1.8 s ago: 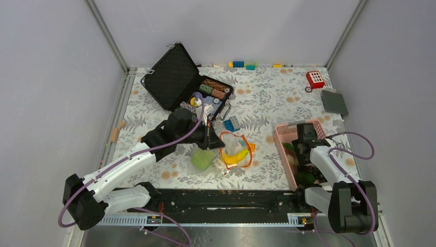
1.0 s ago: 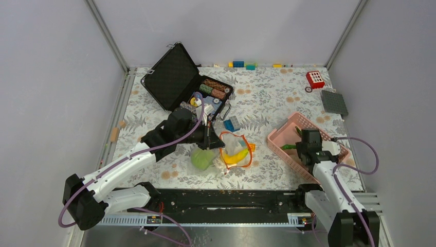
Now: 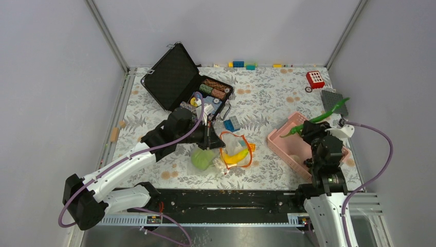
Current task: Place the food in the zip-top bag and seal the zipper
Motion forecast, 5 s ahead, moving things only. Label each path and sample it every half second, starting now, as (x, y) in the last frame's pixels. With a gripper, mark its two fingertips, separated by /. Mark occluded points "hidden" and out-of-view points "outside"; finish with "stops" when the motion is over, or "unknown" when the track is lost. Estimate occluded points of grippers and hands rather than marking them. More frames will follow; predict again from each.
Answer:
clear zip-top bag with orange zipper: (221, 154) (220, 153) (217, 152) (215, 151) (214, 149) (214, 149) (214, 149) (214, 149) (214, 149) (217, 142) (210, 136)
yellow banana: (235, 158) (234, 157) (230, 156) (228, 156) (226, 154) (227, 151) (227, 150) (228, 150) (228, 150) (226, 144) (205, 142)
light green cabbage: (202, 159) (201, 159) (200, 158) (200, 158) (198, 158) (198, 158) (197, 158) (197, 158) (197, 158) (212, 152) (217, 153)
white vegetable: (219, 164) (218, 164) (215, 162) (214, 162) (213, 161) (213, 161) (213, 161) (213, 161) (213, 161) (218, 159) (218, 148)
long green chili pepper: (318, 119) (267, 112) (230, 126) (216, 130) (222, 145) (223, 154) (223, 155) (223, 155) (223, 154) (218, 152) (207, 149)
bunch of dark grapes: hidden (328, 158) (328, 158) (328, 158) (328, 158) (328, 158) (328, 158) (328, 158) (328, 158) hidden (315, 161)
robot's left gripper: (225, 144)/(225, 144) (222, 143)/(222, 143) (215, 139)/(216, 139) (213, 139)/(213, 139) (210, 138)/(210, 138) (209, 137)/(209, 137) (207, 136)/(208, 136) (208, 136)/(208, 136) (209, 136)/(209, 136) (209, 136)/(209, 136) (189, 134)/(189, 134)
robot's right gripper: (306, 121)/(308, 123) (255, 118)/(258, 116) (224, 135)/(226, 132) (212, 135)/(214, 131) (212, 140)/(217, 131) (215, 137)/(228, 120) (236, 135)/(255, 128) (240, 148)/(256, 144) (239, 152)/(246, 150) (234, 146)/(234, 146) (222, 126)/(222, 126)

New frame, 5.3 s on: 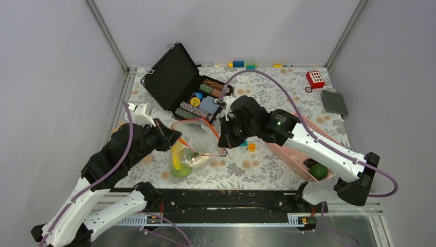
clear zip-top bag with orange zipper: (195, 147) (208, 150) (212, 151) stops
yellow banana: (176, 157) (194, 157) (199, 158) stops
light green cabbage: (181, 168) (191, 163) stops
white vegetable: (199, 161) (207, 161) (209, 162) stops
long green chili pepper: (193, 156) (217, 156) (223, 157) stops
green cucumber: hidden hidden hidden (311, 140) (310, 139) (309, 138) (308, 139) (308, 140) (307, 138) (281, 133) (241, 130)
small cream egg: (294, 158) (294, 158) hidden (294, 158) (291, 155) (288, 151) (287, 150) stops
dark green avocado: (318, 171) (318, 171) (318, 171) (318, 171) (314, 169) (310, 166) (308, 165) stops
bunch of dark grapes: (315, 161) (315, 161) hidden (315, 161) (312, 158) (309, 156) (308, 155) (307, 156) (307, 157) (307, 157) (310, 157)
robot's left gripper: (181, 132)/(182, 132) (209, 139)/(209, 139) (212, 140)/(213, 140) (215, 139)/(215, 140) stops
robot's right gripper: (219, 145)/(219, 145) (232, 149)/(238, 148) (244, 139)/(264, 136) (290, 126)/(312, 131) (291, 134)/(305, 130) (293, 131)/(304, 128) (298, 133)/(304, 131) (302, 132)/(302, 132) (303, 127)/(303, 127) (287, 117)/(288, 117) (233, 132)/(234, 132)

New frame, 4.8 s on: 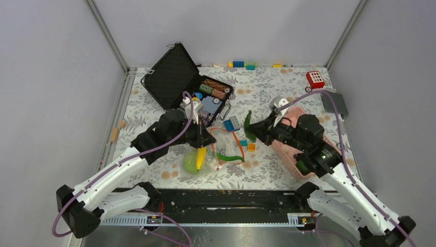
green cucumber: (249, 127) (223, 136) (220, 145) (225, 156) stops
small cream egg: (285, 149) hidden hidden hidden hidden (285, 149) (285, 149) (285, 148) (283, 146) (283, 144) (277, 139)
bunch of dark grapes: (307, 157) (318, 156) (318, 156) (318, 156) hidden (309, 157) stops
robot's right gripper: (247, 127)/(248, 126) (222, 139)/(222, 138) (218, 143)/(220, 138) (215, 147)/(225, 132) (258, 122)/(278, 121) (286, 131)/(305, 138) (279, 136)/(295, 143) (278, 144)/(294, 151) (279, 147)/(289, 151) (280, 144)/(289, 148) (275, 130)/(283, 134)

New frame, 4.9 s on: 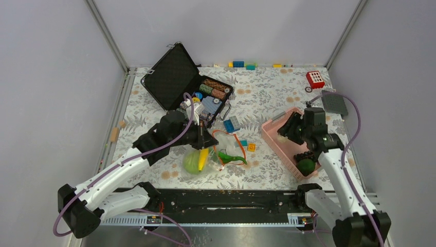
small cream egg: (281, 138) (242, 145) (223, 149) (219, 152) (217, 152) (217, 152) hidden hidden hidden hidden hidden
dark green avocado: (306, 166) (306, 166) (306, 166) (306, 166) (306, 166) (306, 166) (306, 166) (299, 162) (295, 158) stops
robot's right gripper: (278, 131)/(286, 135) (237, 139)/(245, 139) (216, 145)/(224, 143) (212, 142)/(229, 139) (234, 133)/(254, 131) (305, 132)/(322, 146) (304, 147)/(321, 160) (293, 152)/(309, 164) (288, 149)/(303, 162) (288, 152)/(303, 164) (286, 153)/(300, 164)

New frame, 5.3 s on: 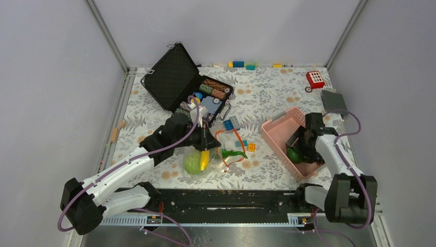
dark green avocado: (295, 154) (295, 142) (251, 146) (227, 144) (220, 150) (219, 153) stops
robot's right gripper: (288, 148)/(302, 160) (288, 133)/(301, 144) (239, 141)/(252, 142) (215, 138)/(229, 140) (208, 137)/(226, 140) (216, 134)/(234, 135) (264, 126)/(284, 133) (304, 143)/(321, 156) (301, 148)/(315, 162) (298, 149)/(311, 163) (303, 153)/(307, 156)

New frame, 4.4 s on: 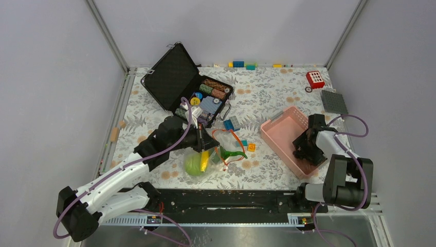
bunch of dark grapes: (307, 154) (309, 152) (309, 147) (306, 140) (291, 135) (267, 134) (243, 139) (226, 142) (223, 144) (226, 150) (228, 153)
robot's right gripper: (298, 149)/(312, 163) (303, 152)/(307, 157) (305, 148)/(307, 151) (301, 139)/(304, 141) (294, 135)/(297, 136) (264, 143)/(266, 143) (240, 150)/(242, 149) (226, 147)/(228, 146) (218, 148)/(225, 146) (228, 147)/(239, 141) (238, 150)/(249, 144)

